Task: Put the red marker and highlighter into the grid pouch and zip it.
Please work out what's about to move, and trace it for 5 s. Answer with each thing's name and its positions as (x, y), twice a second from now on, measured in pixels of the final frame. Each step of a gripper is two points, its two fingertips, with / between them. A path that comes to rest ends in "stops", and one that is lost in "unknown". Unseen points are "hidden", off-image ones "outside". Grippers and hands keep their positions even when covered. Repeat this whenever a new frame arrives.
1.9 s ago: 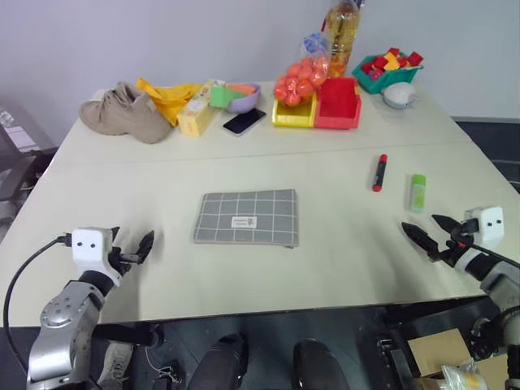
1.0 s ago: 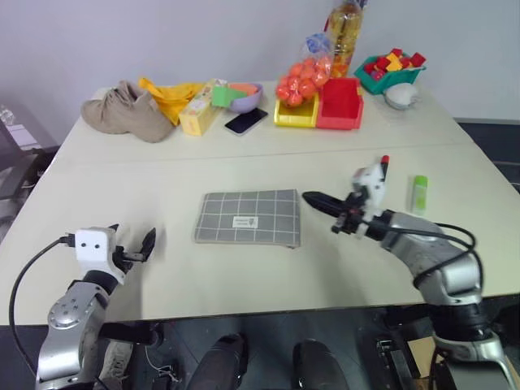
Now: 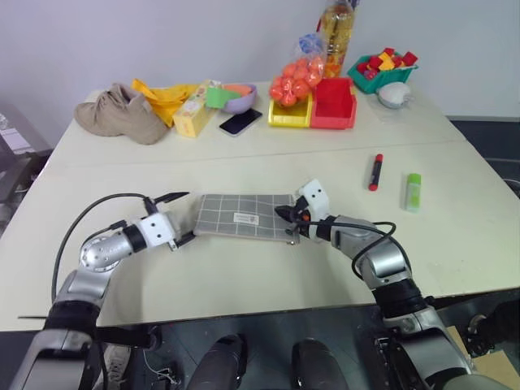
gray grid pouch: (246, 218) (246, 217) (233, 200) (243, 190) (251, 187) (259, 185) (267, 184) (252, 179) (252, 179) (255, 182) (259, 181)
red and black marker: (375, 172) (373, 172) (368, 169) (372, 170) (374, 171) (374, 171) (375, 171) (373, 171) (368, 169) (329, 175) (312, 182)
left gripper: (190, 193)/(199, 232) (214, 211)/(213, 220) (202, 209)/(198, 218) (210, 208)/(212, 215) (217, 207)/(221, 213) (225, 205)/(228, 211) (232, 203)/(236, 209) (223, 197)/(226, 202) stops
right gripper: (276, 213)/(274, 209) (276, 213)/(274, 209) (283, 190)/(299, 176) (277, 193)/(298, 177) (265, 200)/(283, 186) (248, 214)/(261, 199) (232, 227)/(240, 212) (325, 186)/(342, 170) (362, 167)/(371, 164) (335, 183)/(340, 176) (321, 192)/(326, 183)

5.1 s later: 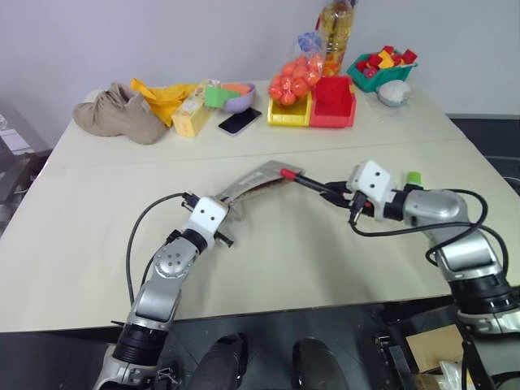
gray grid pouch: (259, 180) (263, 185) (272, 197) (273, 197) (273, 193) (276, 191) (276, 185) (279, 184) (280, 193) (293, 179) (294, 173)
red and black marker: (310, 183) (302, 192) (291, 202) (295, 202) hidden hidden hidden hidden hidden (306, 175) (307, 168)
green highlighter: (413, 192) (413, 192) (413, 192) (417, 193) (415, 193) (393, 191) (334, 186) (323, 191) (294, 197) (296, 178) (296, 173)
left gripper: (227, 197)/(231, 202) (233, 201)/(236, 206) (245, 209)/(246, 214) (245, 207)/(248, 212) (247, 206)/(249, 210) (248, 204)/(251, 209) (244, 197)/(247, 202) (247, 198)/(249, 203) (257, 202)/(259, 207) (253, 184)/(258, 187) (257, 181)/(261, 184)
right gripper: (319, 193)/(324, 184) (306, 200)/(308, 193) (275, 204)/(275, 201) (314, 198)/(325, 169) (404, 192)/(422, 175) (388, 194)/(397, 188) (333, 195)/(339, 182) (323, 199)/(328, 185) (284, 203)/(291, 182) (313, 202)/(327, 165) (301, 193)/(310, 172)

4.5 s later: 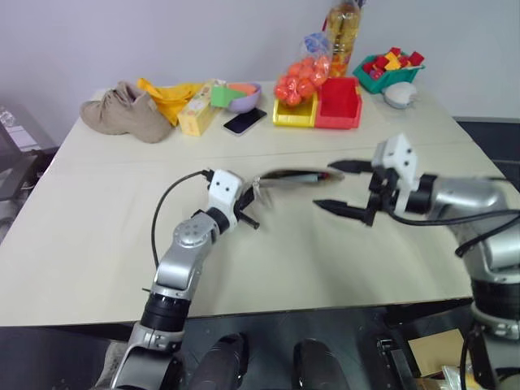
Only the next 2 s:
gray grid pouch: (293, 179) (294, 173) (295, 168) (275, 175) (262, 192)
red and black marker: (306, 175) (307, 168) (309, 161) hidden hidden
green highlighter: (296, 178) (296, 173) (297, 168) hidden hidden
left gripper: (253, 184)/(258, 187) (257, 181)/(261, 184) (261, 179)/(265, 181) (241, 186)/(245, 188) (207, 202)/(232, 217)
right gripper: (313, 202)/(327, 165) (301, 193)/(310, 172) (288, 185)/(293, 179) (344, 158)/(346, 154) (338, 193)/(358, 175)

